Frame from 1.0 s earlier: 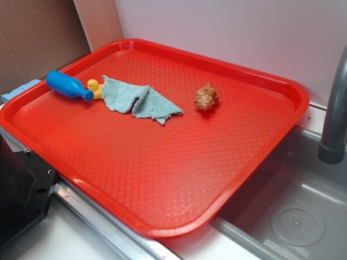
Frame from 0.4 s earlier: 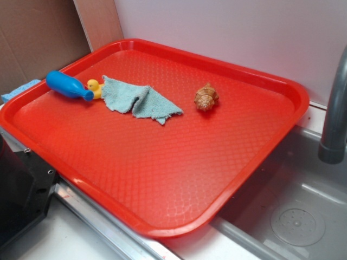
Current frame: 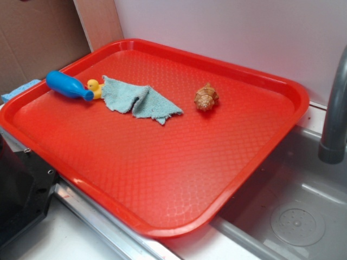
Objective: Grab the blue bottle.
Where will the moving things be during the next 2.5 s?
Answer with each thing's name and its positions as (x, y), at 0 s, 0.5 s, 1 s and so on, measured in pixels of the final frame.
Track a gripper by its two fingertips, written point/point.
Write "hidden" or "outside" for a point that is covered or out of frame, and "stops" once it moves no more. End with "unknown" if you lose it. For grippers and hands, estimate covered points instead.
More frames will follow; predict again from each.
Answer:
blue bottle: (68, 86) (68, 86) (68, 86) (68, 85) (66, 81) (65, 77)
robot's right gripper: outside (4, 35)/(49, 16) (37, 72)/(65, 49) (46, 89)/(71, 68) (54, 97)/(72, 80) (51, 89)/(74, 75)

